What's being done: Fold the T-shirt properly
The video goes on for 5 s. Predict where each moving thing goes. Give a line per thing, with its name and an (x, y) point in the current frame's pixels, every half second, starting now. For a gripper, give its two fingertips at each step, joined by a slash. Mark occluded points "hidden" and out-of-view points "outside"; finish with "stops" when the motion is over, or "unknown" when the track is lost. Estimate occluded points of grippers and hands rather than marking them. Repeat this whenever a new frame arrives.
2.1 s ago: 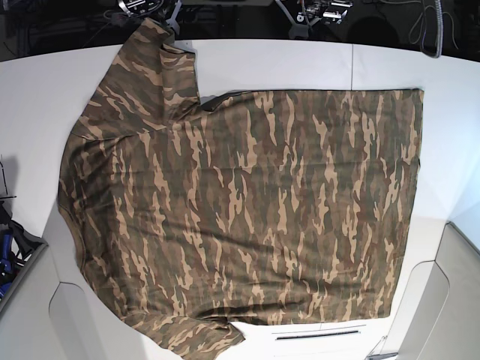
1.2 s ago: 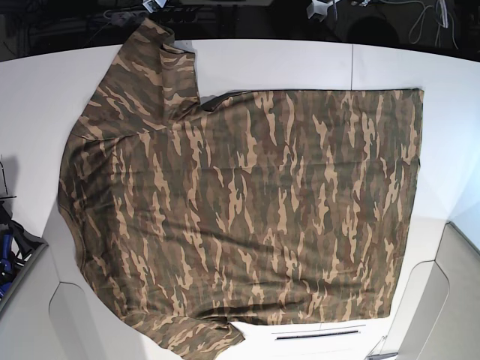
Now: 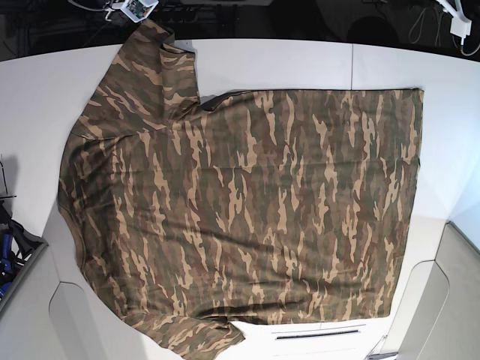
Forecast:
camouflage T-shirt: (231, 201) (231, 201) (231, 201) (231, 201) (231, 201) (231, 201) (231, 201) (231, 201) (231, 204) (231, 223) (232, 247)
robot's left gripper: (404, 12)/(398, 13) (426, 39)/(414, 39) (455, 73)/(436, 71) (459, 81)/(439, 79) (474, 110)/(457, 112) (440, 115)/(425, 118) (418, 98)/(405, 100) (410, 94)/(406, 95) (412, 109)/(411, 109) (428, 160)/(427, 159) (414, 208)/(413, 208)
robot's right gripper: outside (128, 70)/(128, 71) (97, 91)/(77, 94) (139, 88)/(122, 89) (152, 85)/(134, 86) (153, 85)/(135, 86) (153, 85)/(135, 86) (144, 83)/(142, 84) (145, 81)/(144, 81) (106, 158)/(105, 158) (104, 220)/(103, 220)

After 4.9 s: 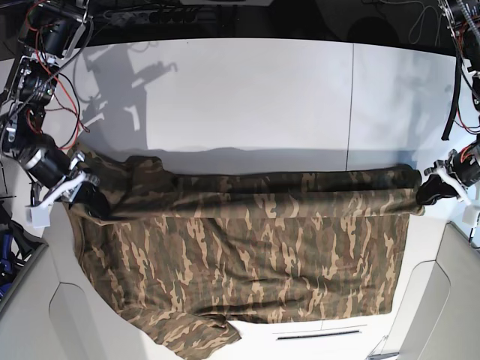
camouflage T-shirt: (233, 246) (232, 249) (232, 251) (232, 252) (232, 252) (232, 252) (232, 252) (232, 252) (233, 251) (233, 235) (229, 203)
robot's left gripper: (420, 203)/(419, 203) (410, 226)/(407, 226) (414, 225)/(401, 227) (424, 228)/(412, 231) (447, 186)/(436, 187) (430, 149)/(421, 151) (418, 156)/(402, 160) (406, 196)/(394, 207) (389, 199)/(386, 200) (400, 206)/(399, 206) (407, 156)/(405, 156)
robot's right gripper: (102, 213)/(102, 213) (110, 242)/(109, 241) (122, 238)/(107, 232) (119, 224)/(102, 222) (84, 176)/(68, 172) (63, 151)/(49, 146) (74, 172)/(63, 163) (93, 193)/(80, 185) (97, 196)/(96, 195) (90, 192)/(89, 192) (80, 142)/(79, 142)

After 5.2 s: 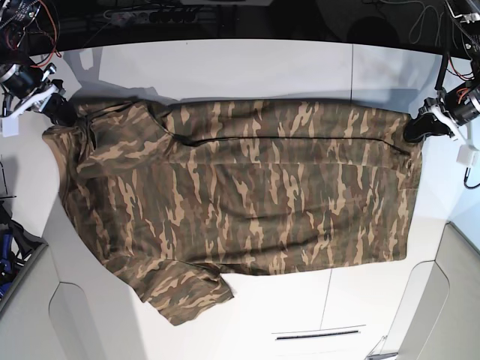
camouflage T-shirt: (228, 191) (215, 160) (215, 159) (215, 158) (215, 158) (215, 158) (215, 158) (215, 158) (214, 155) (211, 140) (208, 130)
robot's left gripper: (408, 141)/(407, 140) (400, 108)/(399, 108) (425, 119)/(413, 117) (465, 147)/(453, 146) (462, 211)/(443, 206) (432, 225)/(416, 227) (418, 211)/(400, 218) (392, 218)/(375, 225) (382, 215)/(381, 216) (400, 206)/(399, 206) (394, 169)/(393, 169)
robot's right gripper: (68, 123)/(67, 122) (47, 86)/(46, 86) (40, 90)/(29, 85) outside (26, 232)/(11, 228) (47, 247)/(34, 240) (59, 219)/(47, 212) (87, 226)/(76, 219) (87, 217)/(87, 217) (69, 210)/(68, 210) (60, 172)/(59, 172)

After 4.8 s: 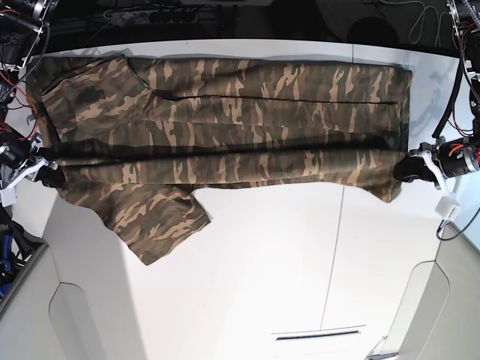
camouflage T-shirt: (209, 131) (207, 129) (206, 126) (206, 126) (208, 124) (214, 117) (216, 107) (216, 106) (216, 106) (214, 106) (217, 117)
robot's left gripper: (397, 181)/(396, 181) (391, 163)/(390, 163) (386, 162)/(384, 162) (386, 163)/(385, 163) (386, 164)/(385, 164) (411, 166)/(410, 165) (408, 141)/(399, 136) (445, 149)/(427, 144) (421, 118)/(403, 116) (386, 110)/(369, 106) (373, 125)/(371, 125)
robot's right gripper: (59, 188)/(59, 188) (66, 163)/(51, 159) (67, 214)/(51, 208) (135, 226)/(119, 222) (144, 213)/(143, 213) (100, 184)/(99, 184) (76, 130)/(74, 130) (68, 137)/(54, 135) (78, 130)/(78, 130) (96, 121)/(96, 121) (94, 127)/(94, 127)

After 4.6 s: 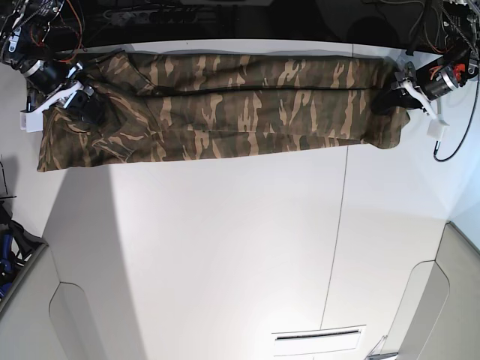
camouflage T-shirt: (214, 106) (218, 120) (216, 130) (192, 126) (173, 122) (173, 123) (154, 127) (123, 139) (144, 144) (161, 142) (162, 141)
robot's left gripper: (379, 106)/(370, 104) (379, 142)/(376, 141) (363, 163)/(360, 160) (250, 147)/(247, 143) (192, 148)/(169, 127) (178, 142)/(156, 120) (185, 158)/(160, 131) (265, 162)/(239, 143) (265, 146)/(240, 130) (317, 157)/(293, 147) (259, 135)/(246, 122)
robot's right gripper: (96, 121)/(95, 121) (87, 129)/(86, 129) (82, 130)/(71, 127) (80, 127)/(69, 124) (44, 124)/(24, 117) (94, 118)/(76, 112) (78, 123)/(77, 123) (22, 173)/(21, 172) (149, 163)/(145, 165) (247, 128)/(223, 148) (161, 178)/(134, 187)

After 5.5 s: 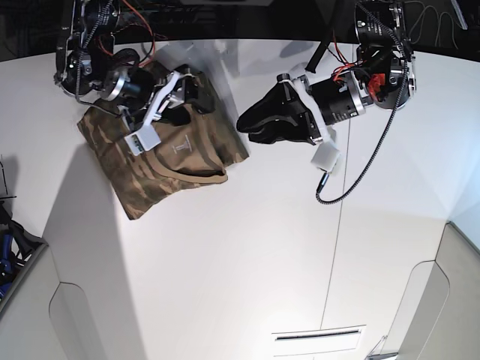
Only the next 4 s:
camouflage T-shirt: (163, 140) (187, 126) (187, 124) (218, 142) (230, 146) stops
robot's left gripper: (254, 138)/(241, 125) (243, 132)/(234, 122) (198, 83)/(194, 77) (265, 141)/(260, 137) (268, 181)/(263, 177) (364, 137)/(358, 134) (387, 28)/(382, 25) outside outside
robot's right gripper: (213, 110)/(191, 119) (204, 186)/(180, 200) (148, 217)/(148, 217) (154, 157)/(154, 157) (177, 126)/(177, 126) (101, 129)/(101, 129) (92, 38)/(92, 38) outside outside

